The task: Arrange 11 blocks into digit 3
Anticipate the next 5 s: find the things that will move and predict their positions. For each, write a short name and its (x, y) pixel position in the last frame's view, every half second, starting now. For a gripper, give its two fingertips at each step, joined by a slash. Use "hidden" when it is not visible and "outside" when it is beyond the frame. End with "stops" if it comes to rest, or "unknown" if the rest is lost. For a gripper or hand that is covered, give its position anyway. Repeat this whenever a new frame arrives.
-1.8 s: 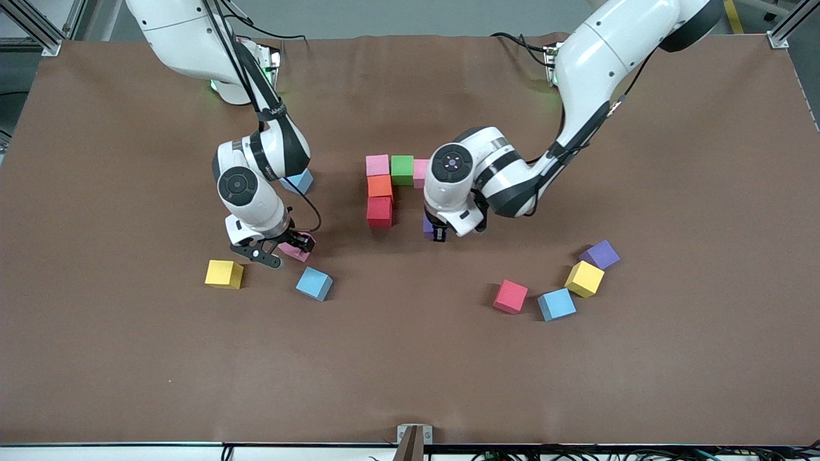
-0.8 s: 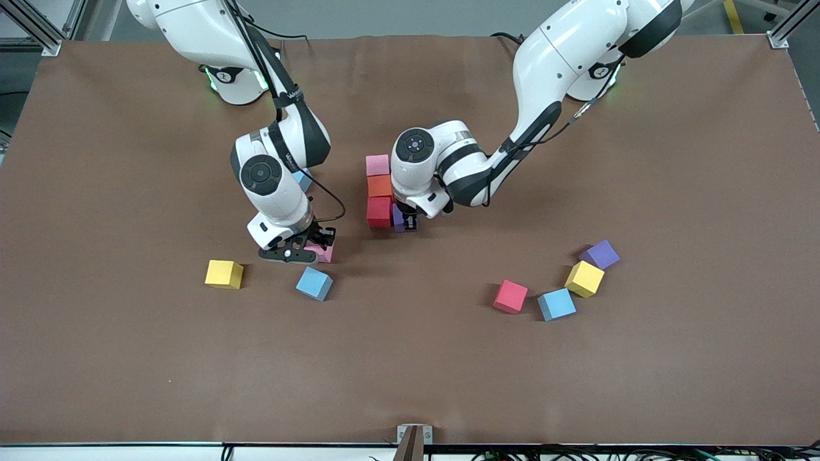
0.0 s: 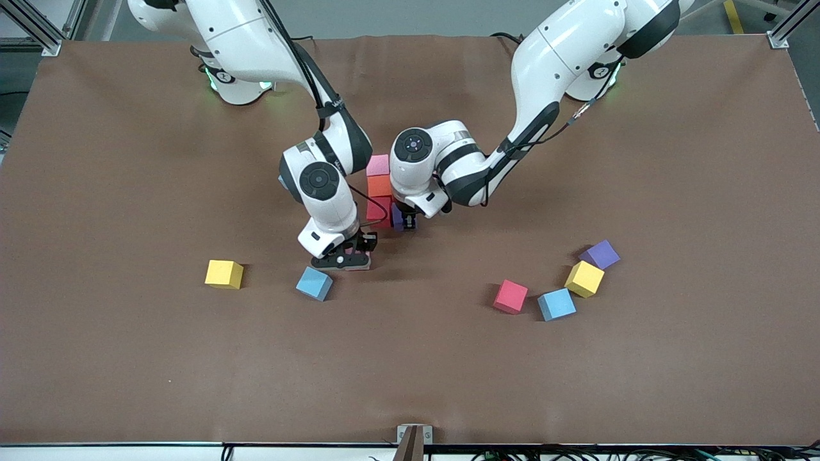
pink block: (356, 254) (369, 248) (374, 244) (378, 241) (380, 238) stops
red block: (510, 297) (510, 297) (510, 297) (510, 297) (510, 297) (510, 297) (510, 297) (510, 297) (509, 300) (507, 303) (485, 276)
robot's left gripper: (407, 225)/(406, 207) (406, 227)/(406, 205) (406, 233)/(406, 202) (423, 248)/(425, 216) (467, 283)/(471, 249) (501, 307)/(511, 275) (510, 313)/(521, 281) (509, 316)/(520, 285) (509, 320)/(519, 289) (510, 316)/(516, 298) (490, 297)/(494, 279)
robot's right gripper: (346, 256)/(363, 255) (356, 254)/(372, 252) (362, 243)/(378, 240) (364, 241)/(381, 239) (367, 239)/(384, 237) (369, 238)/(386, 236) (371, 236)/(388, 234) stops

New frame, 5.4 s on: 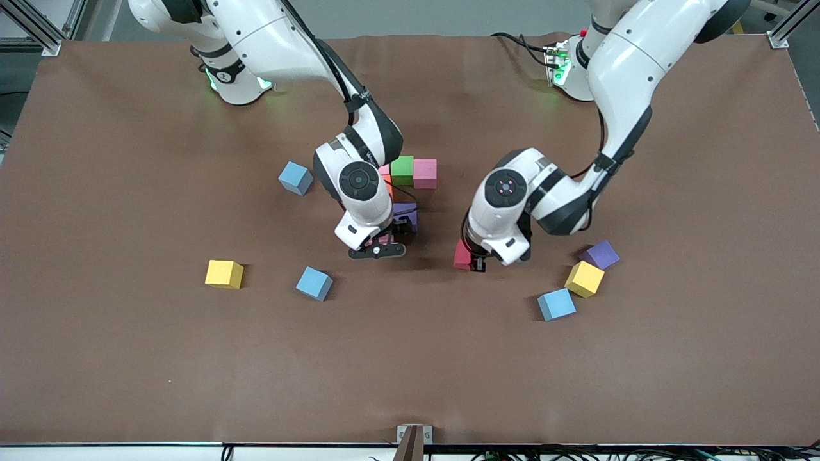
red block: (468, 256) (450, 227) (437, 212) (428, 212) (427, 216) stops
light blue block: (296, 178) hidden (296, 178) (296, 178) (296, 178) (296, 178) (296, 178) (296, 178) (296, 178) (297, 180) (307, 197)
robot's left gripper: (473, 265)/(473, 246) (452, 228)/(451, 211) (444, 220)/(442, 203) (432, 221)/(431, 204) (432, 224)/(430, 206) (434, 229)/(432, 212) (433, 230)/(431, 213) (433, 230)/(430, 213) (432, 231)/(429, 211) (429, 238)/(426, 208) (428, 232)/(425, 201)
robot's right gripper: (367, 238)/(400, 235) (348, 242)/(382, 241) (282, 224)/(317, 230) (234, 195)/(268, 206) (249, 177)/(278, 191) (276, 173)/(303, 185) (277, 176)/(304, 189) (277, 175)/(303, 188) (280, 174)/(304, 185) (286, 176)/(302, 183) (295, 188)/(313, 193)

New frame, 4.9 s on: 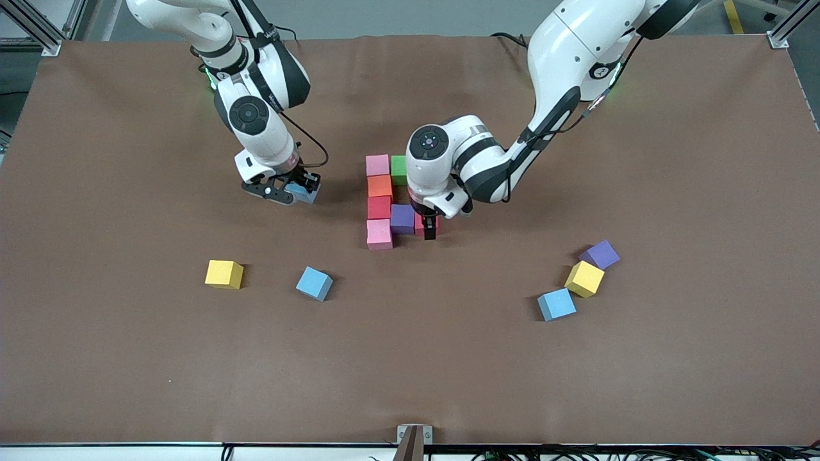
light blue block: (302, 188) (326, 230) (353, 252) (373, 265) (382, 263) stops
light blue block: (556, 305) (556, 305) (556, 305) (556, 305) (556, 305) (556, 305) (556, 305) (556, 305) (557, 307) (544, 310) (524, 306)
robot's left gripper: (428, 234)/(425, 204) (439, 233)/(442, 201) (481, 260)/(493, 227) (532, 289)/(555, 261) (545, 306)/(574, 287) (549, 315)/(581, 300) (546, 311)/(579, 301) (544, 309)/(573, 300) (548, 312)/(569, 305) (538, 319)/(551, 302) (511, 313)/(509, 290)
robot's right gripper: (293, 184)/(310, 190) (315, 225)/(336, 228) (337, 259)/(358, 258) (364, 265)/(383, 262) (371, 262)/(390, 260) stops

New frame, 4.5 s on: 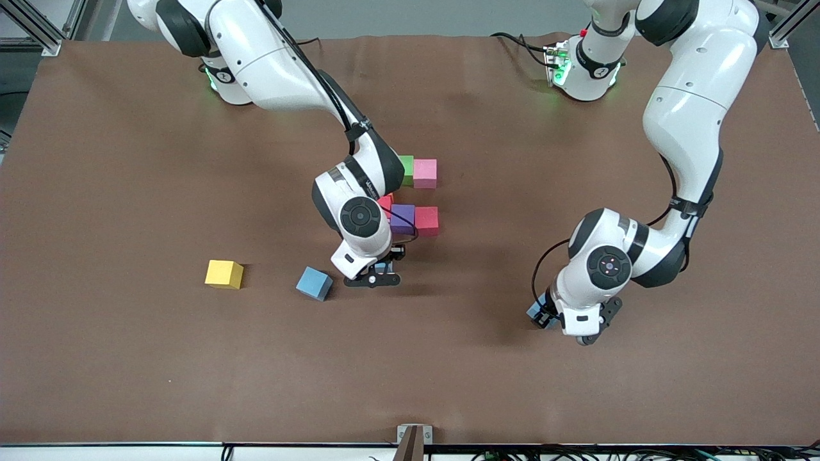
light blue block: (545, 310) (525, 306) (504, 302) (486, 298) (471, 294) (456, 291) (455, 290) (451, 287) (436, 277) (421, 267) (411, 260)
robot's left gripper: (539, 319)/(552, 302) (511, 313)/(510, 291) (495, 311)/(490, 289) (494, 312)/(489, 289) (483, 312)/(478, 290) (458, 302)/(454, 281) (458, 303)/(454, 281) (453, 300)/(450, 278) (433, 285)/(431, 264) (415, 275)/(414, 255) (407, 270)/(407, 250)
robot's right gripper: (369, 261)/(388, 260) (369, 261)/(388, 260) (369, 261)/(388, 260) (362, 261)/(393, 260) (359, 260)/(393, 259) (355, 260)/(389, 259) (355, 260)/(390, 258) (358, 259)/(393, 260) (276, 261)/(315, 261) (152, 258)/(193, 262) (108, 230)/(154, 231)

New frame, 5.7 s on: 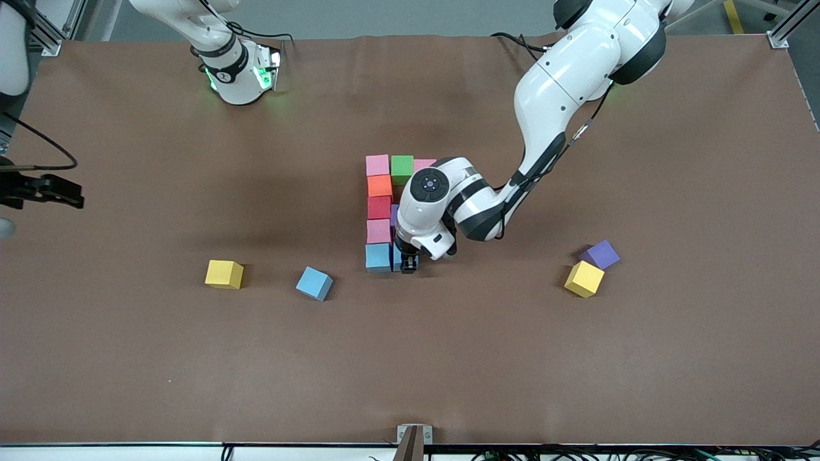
yellow block: (584, 279) (584, 279) (584, 279) (584, 279) (584, 279) (584, 279) (584, 279) (584, 280) (584, 280) (574, 282) (560, 286)
robot's left gripper: (404, 268)/(403, 247) (400, 274)/(399, 242) (402, 266)/(402, 234) (454, 268)/(463, 233) (533, 278)/(548, 245) (570, 278)/(586, 249) (566, 282)/(583, 254) (566, 284)/(582, 257) (576, 293)/(591, 266) (577, 298)/(587, 280) (566, 299)/(572, 280)
robot's right gripper: (22, 203)/(78, 203) (15, 201)/(70, 200) (28, 203)/(82, 201) (33, 195)/(86, 192) (27, 185)/(81, 180) (36, 169)/(90, 164) (34, 153)/(88, 149) (24, 145)/(80, 141) stops

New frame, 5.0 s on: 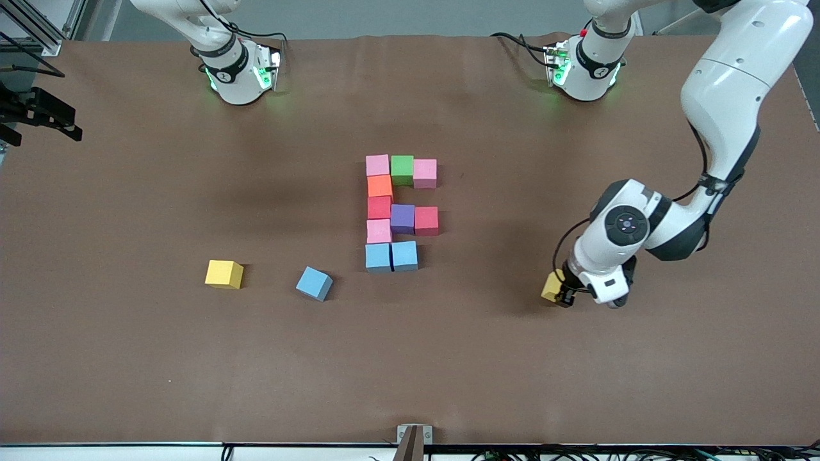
yellow block: (559, 287) (505, 280) (458, 274) (438, 264) (432, 259) (428, 257) stops
robot's left gripper: (561, 299)/(568, 280) (504, 292)/(506, 271) (458, 285)/(458, 265) (438, 273)/(437, 253) (432, 269)/(431, 249) (429, 266)/(427, 247) (428, 266)/(426, 246) (426, 272)/(424, 241) (429, 276)/(426, 243) (450, 283)/(457, 248) (508, 283)/(536, 256)

